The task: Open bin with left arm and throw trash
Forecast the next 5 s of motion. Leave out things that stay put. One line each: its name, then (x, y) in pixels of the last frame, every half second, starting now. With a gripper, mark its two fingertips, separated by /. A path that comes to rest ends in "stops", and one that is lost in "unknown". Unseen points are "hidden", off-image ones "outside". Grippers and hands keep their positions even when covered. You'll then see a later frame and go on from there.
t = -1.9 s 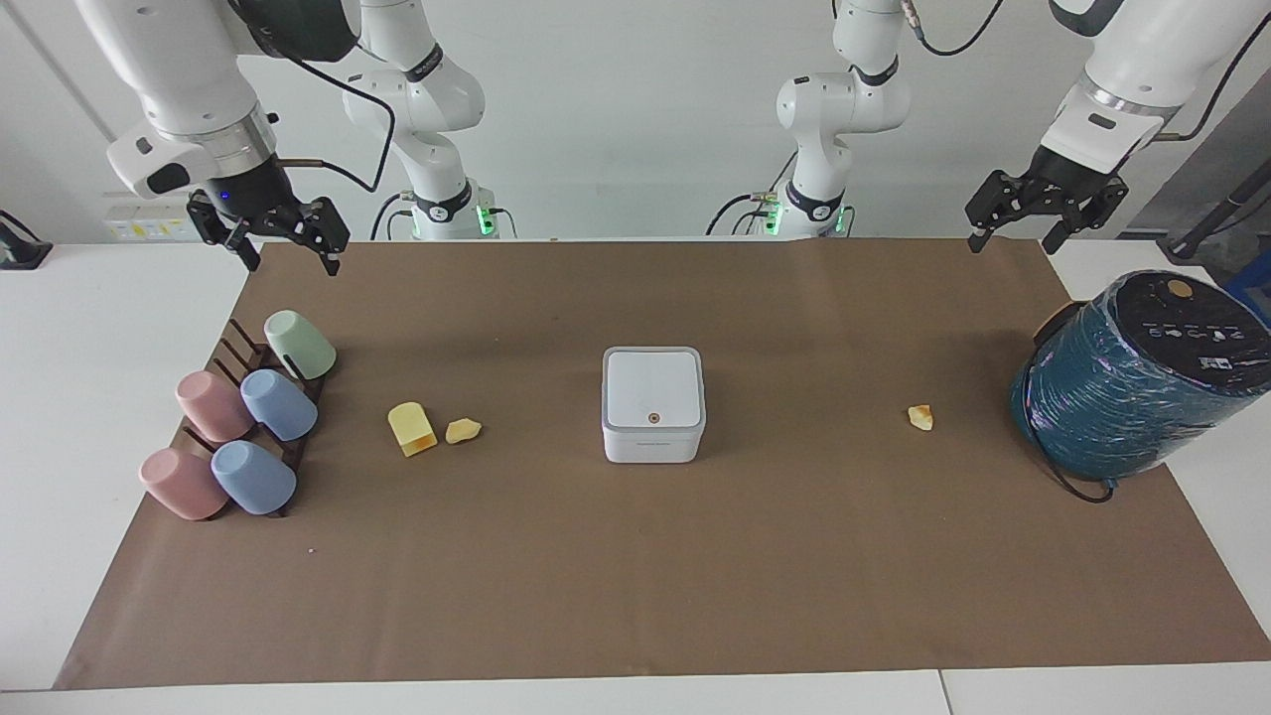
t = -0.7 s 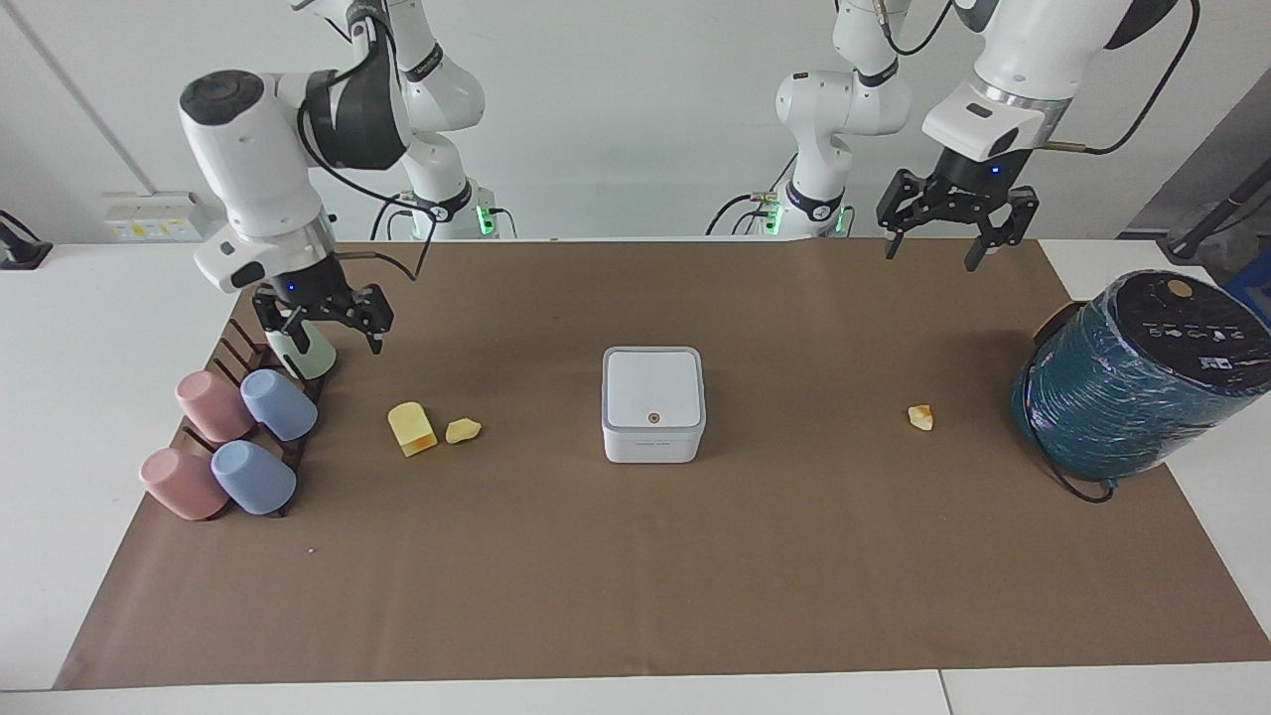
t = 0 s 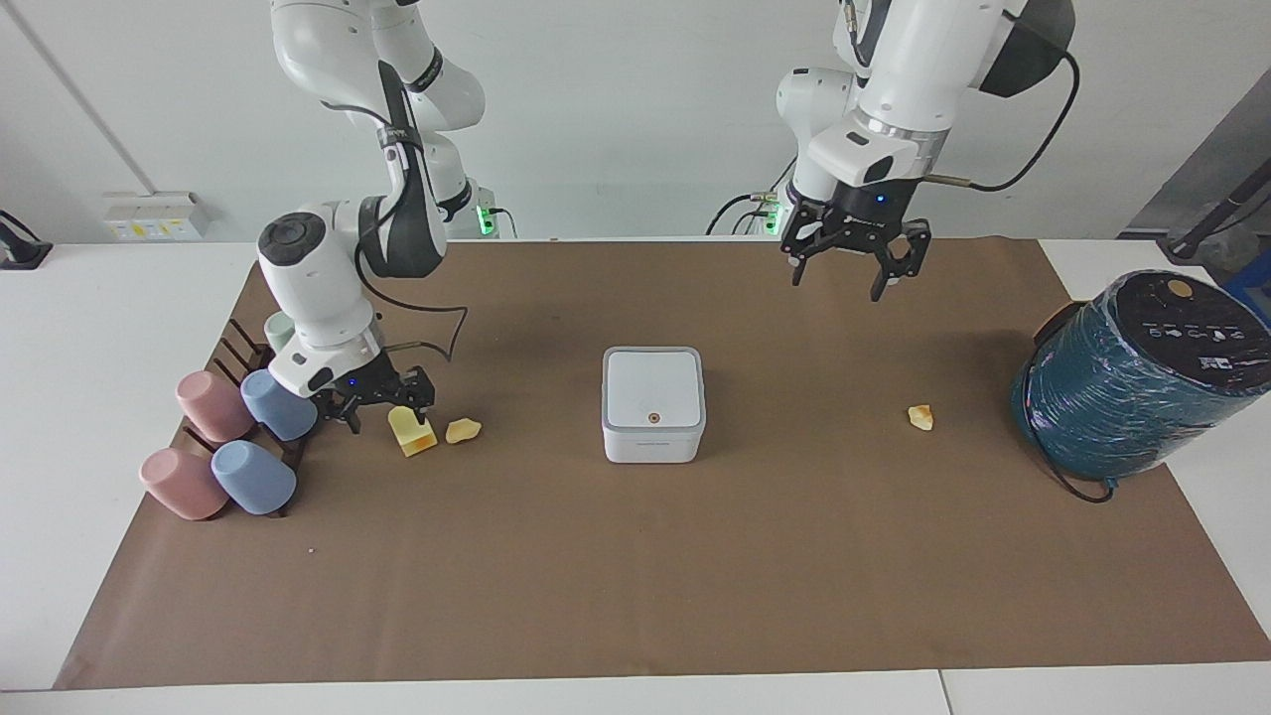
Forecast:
large yellow sponge piece: (411, 427) (411, 427) (405, 430) (400, 431) (431, 414) (454, 404) (565, 394) (640, 389) (638, 401) (633, 413) (633, 413)
robot's left gripper: (734, 328)/(803, 341) (689, 377)/(729, 385) (674, 404)/(675, 404) (664, 416)/(665, 417) (663, 416)/(663, 416) (699, 355)/(700, 355) (791, 353)/(792, 353) (843, 403)/(861, 404) (909, 420)/(957, 423) (917, 417)/(962, 422) (923, 420)/(936, 422)
robot's right gripper: (375, 440)/(431, 428) (387, 441)/(432, 430) (406, 441)/(414, 439) (389, 427)/(394, 426) (437, 408)/(442, 408) (478, 404)/(483, 404) (578, 396)/(582, 396) (638, 391)/(649, 394) (623, 386)/(659, 394) (582, 388)/(636, 397) (457, 408)/(518, 405)

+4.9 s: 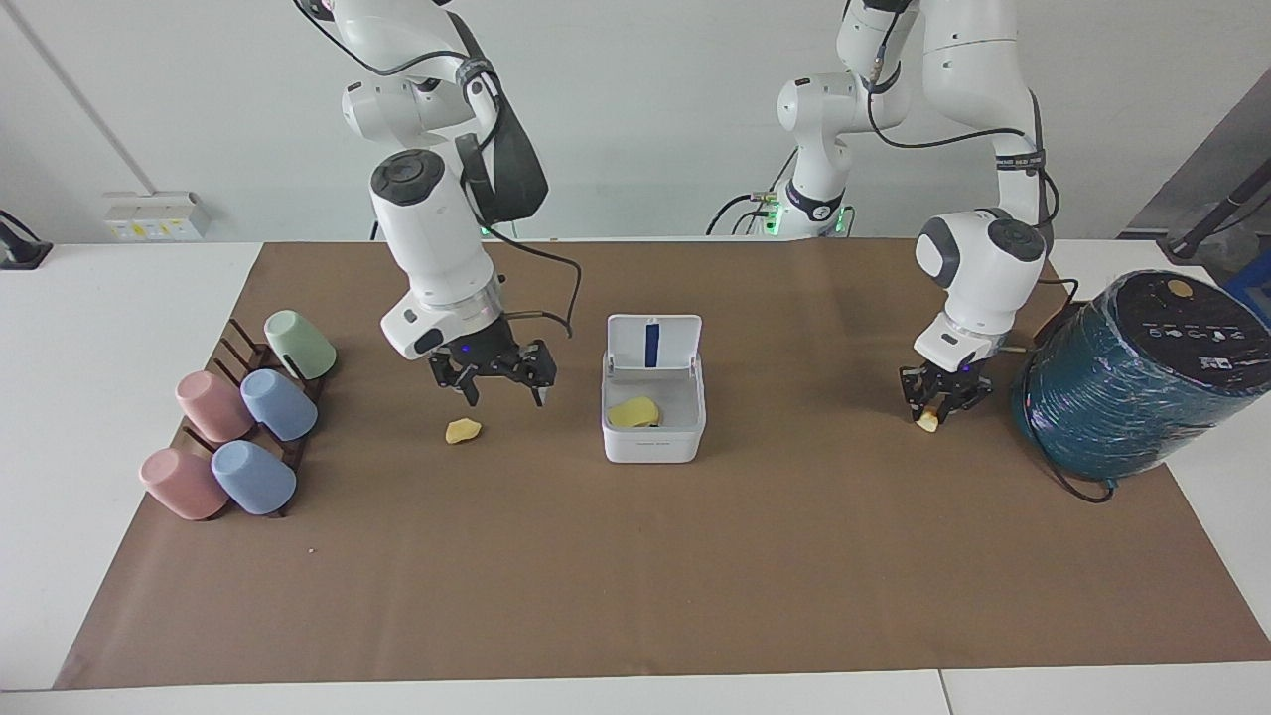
small yellow sponge scrap: (463, 429) (463, 429) (463, 429) (460, 430) (457, 432) (462, 416) (469, 400) (526, 388) (602, 377) (618, 376) (635, 385)
pale yellow-orange scrap: (927, 419) (927, 420) (922, 422) (838, 410) (721, 388) (682, 373) (657, 363) hidden hidden hidden hidden
robot's left gripper: (917, 419)/(942, 422) (929, 423)/(932, 423) (894, 419)/(898, 420) (784, 402)/(788, 402) (707, 382)/(711, 383) (664, 368)/(699, 375) (658, 360)/(712, 372) (682, 360)/(738, 370) (808, 332)/(870, 340) (890, 308)/(957, 312) (933, 271)/(1004, 276)
robot's right gripper: (476, 403)/(538, 402) (427, 419)/(483, 424) (435, 416)/(483, 429) (443, 425)/(479, 437) (461, 433)/(467, 434) (456, 412)/(460, 413) (486, 394)/(490, 395) (558, 375)/(562, 377) (632, 378)/(638, 380) (621, 377)/(651, 389) (627, 370)/(672, 385)

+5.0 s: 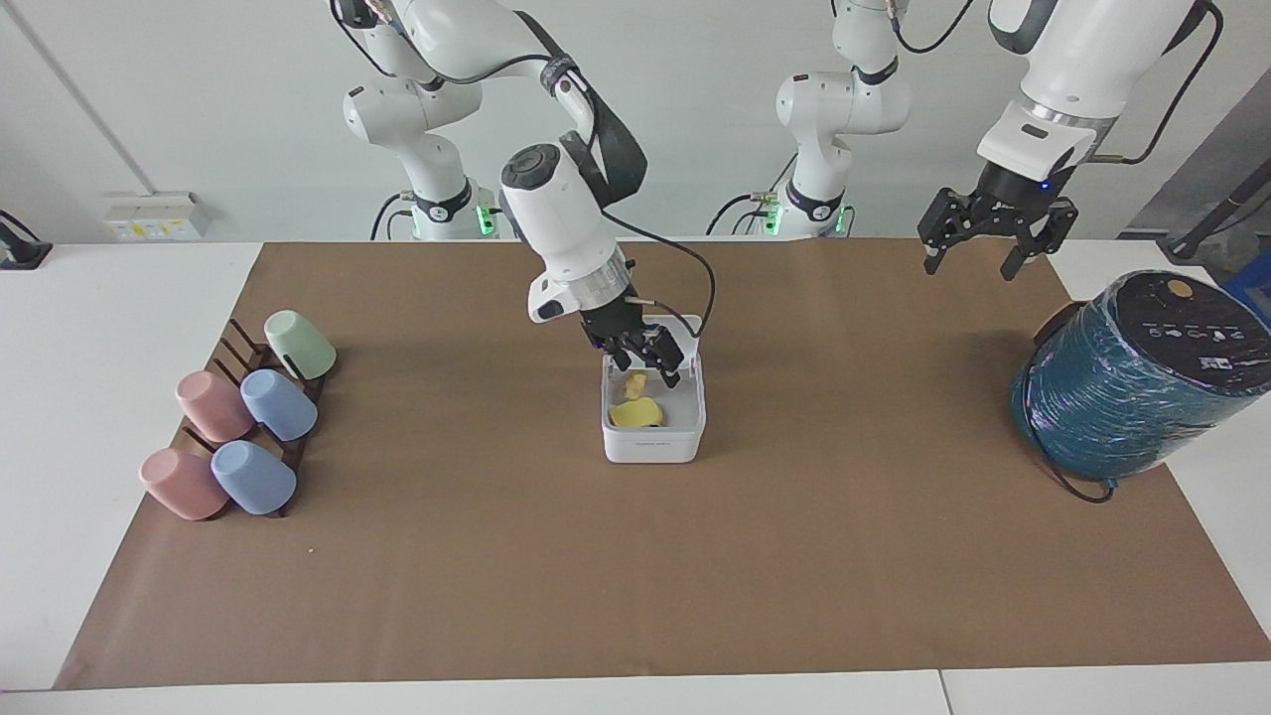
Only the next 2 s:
robot's right gripper: (628, 370)/(672, 385) (558, 393)/(615, 402) (381, 364)/(450, 367) (259, 280)/(334, 285) (245, 262)/(320, 265)

